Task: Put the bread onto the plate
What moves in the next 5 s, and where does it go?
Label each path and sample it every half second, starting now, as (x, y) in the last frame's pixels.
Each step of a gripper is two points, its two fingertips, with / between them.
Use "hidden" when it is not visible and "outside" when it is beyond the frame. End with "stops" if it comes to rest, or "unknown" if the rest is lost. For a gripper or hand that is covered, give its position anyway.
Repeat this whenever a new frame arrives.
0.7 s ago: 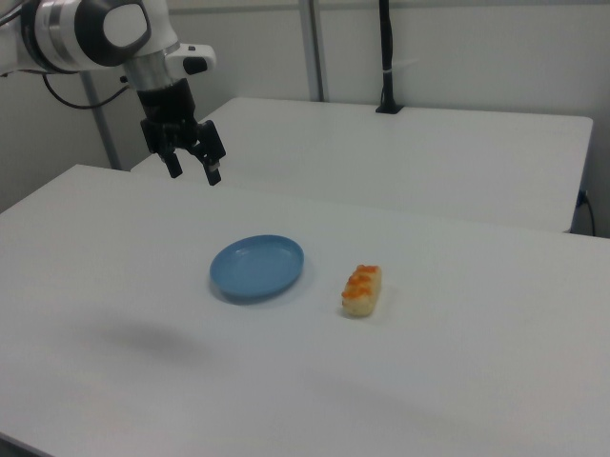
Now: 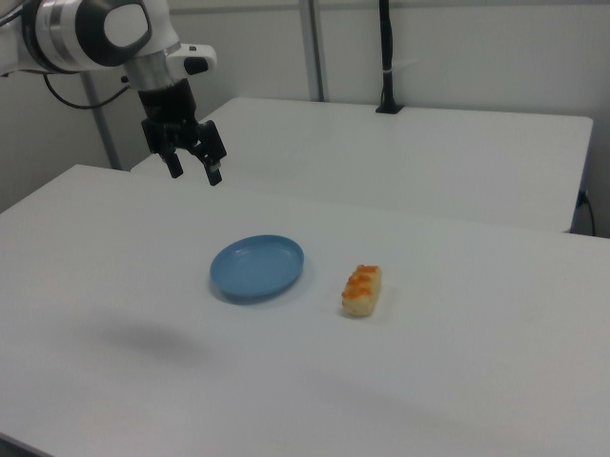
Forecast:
golden bread roll: (362, 290) (362, 290) (362, 290) (362, 290) (362, 290) (333, 271) (304, 252) (278, 247) (257, 261) stops
gripper: (215, 183)/(180, 176) (224, 185)/(186, 180) (288, 208)/(248, 203) (368, 262)/(329, 254) (380, 292)/(342, 284) (378, 298)/(355, 292) (350, 261)/(337, 259) (275, 249)/(264, 248) (274, 260)/(247, 256) (272, 241)/(239, 237) (233, 185)/(197, 181)

